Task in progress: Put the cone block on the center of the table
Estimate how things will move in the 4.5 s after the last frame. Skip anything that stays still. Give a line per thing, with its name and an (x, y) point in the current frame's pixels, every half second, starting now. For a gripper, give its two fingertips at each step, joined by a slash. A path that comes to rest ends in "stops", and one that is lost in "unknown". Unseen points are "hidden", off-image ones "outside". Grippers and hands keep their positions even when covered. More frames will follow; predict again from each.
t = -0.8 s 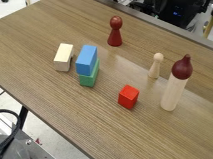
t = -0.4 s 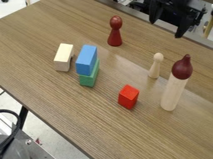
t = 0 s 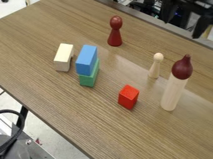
dark red rounded cone block: (182, 68) (183, 68) (184, 70) (185, 71) (186, 72) (175, 68) (149, 71) (129, 65) (130, 63) (131, 61)
black robot gripper: (166, 22)/(195, 38) (181, 33)/(212, 51) (179, 45)/(207, 62) (177, 57)/(201, 73) (175, 68)/(196, 84) (165, 65)/(184, 78) (139, 68)/(158, 81) (120, 63)/(138, 73) (122, 61)/(139, 70) (123, 59)/(139, 67)

